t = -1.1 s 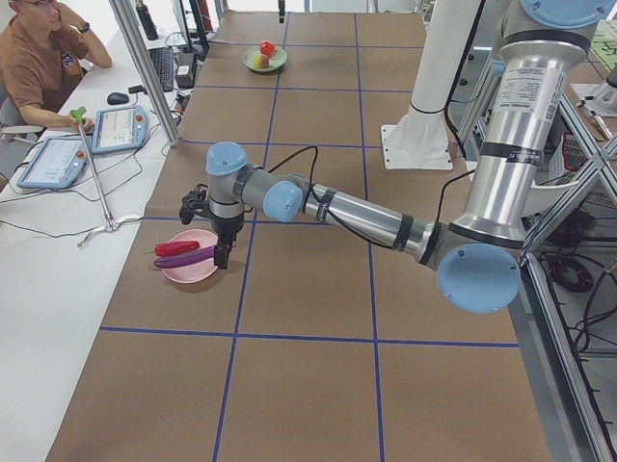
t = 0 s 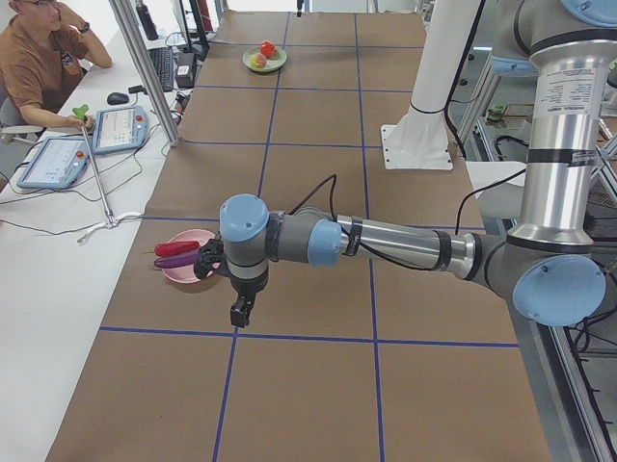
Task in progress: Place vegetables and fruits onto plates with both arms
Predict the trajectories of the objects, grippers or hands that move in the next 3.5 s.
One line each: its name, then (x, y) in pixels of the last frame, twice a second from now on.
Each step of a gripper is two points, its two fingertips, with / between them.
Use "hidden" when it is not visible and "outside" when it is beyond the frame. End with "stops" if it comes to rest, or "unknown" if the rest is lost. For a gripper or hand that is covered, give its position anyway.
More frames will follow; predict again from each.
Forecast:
robot's left gripper: (245, 322)/(259, 290) (269, 336)/(279, 301) (273, 340)/(282, 304) (272, 341)/(282, 306) stops
robot's right gripper: (299, 18)/(300, 11) (302, 17)/(303, 10) (304, 14)/(306, 8) (308, 10)/(309, 5) (313, 12)/(313, 6) stops

